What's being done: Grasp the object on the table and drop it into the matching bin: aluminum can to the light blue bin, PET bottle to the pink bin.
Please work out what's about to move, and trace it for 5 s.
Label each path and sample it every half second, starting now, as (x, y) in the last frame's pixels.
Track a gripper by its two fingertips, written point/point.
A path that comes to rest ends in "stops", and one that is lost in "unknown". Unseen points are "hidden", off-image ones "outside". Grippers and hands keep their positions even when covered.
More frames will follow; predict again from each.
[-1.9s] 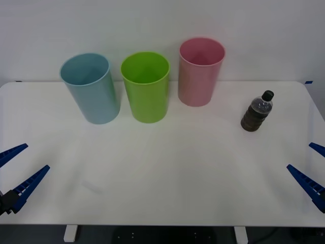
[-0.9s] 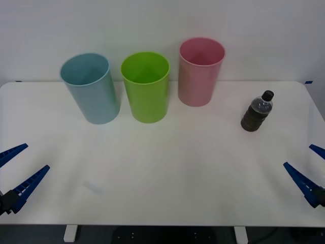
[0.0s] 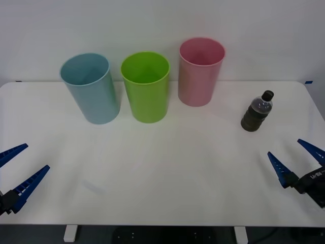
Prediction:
plastic bottle of dark liquid: (257, 112) (257, 112) (257, 112) (257, 112) (257, 112) (257, 112) (257, 112) (256, 112) (255, 112) (258, 108) (258, 98)
robot's right gripper: (272, 153)/(299, 142) (264, 143)/(290, 134) (255, 134)/(281, 126) (248, 128)/(273, 121) (243, 121)/(268, 115) (240, 116)/(265, 109) (239, 113)/(263, 107) (244, 112)/(258, 109) (247, 111)/(253, 110) (249, 107)/(255, 106) (248, 97)/(254, 96)

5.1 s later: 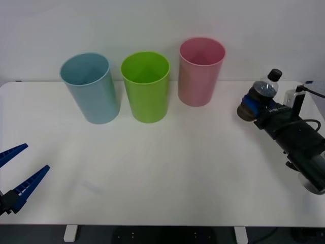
plastic bottle of dark liquid: (258, 97) (264, 72) (267, 40) (250, 29) (233, 18) (221, 15) (211, 17) (205, 37) (196, 75) stops
robot's right gripper: (248, 95)/(254, 94) (250, 71)/(256, 70) (251, 39)/(256, 39) (238, 21)/(243, 21) (221, 14)/(227, 13) (210, 14)/(216, 12) (202, 16)/(208, 15) (194, 17)/(215, 12) (191, 17)/(218, 12) (203, 24)/(230, 17) (218, 40)/(245, 31)

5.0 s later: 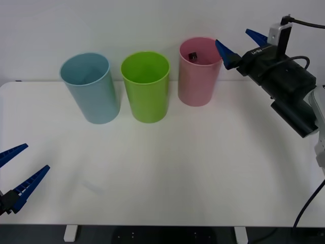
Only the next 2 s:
robot's right gripper: (218, 40)/(245, 31) (235, 64)/(261, 52) (249, 92)/(273, 76) (260, 120)/(283, 100) (265, 144)/(286, 124)

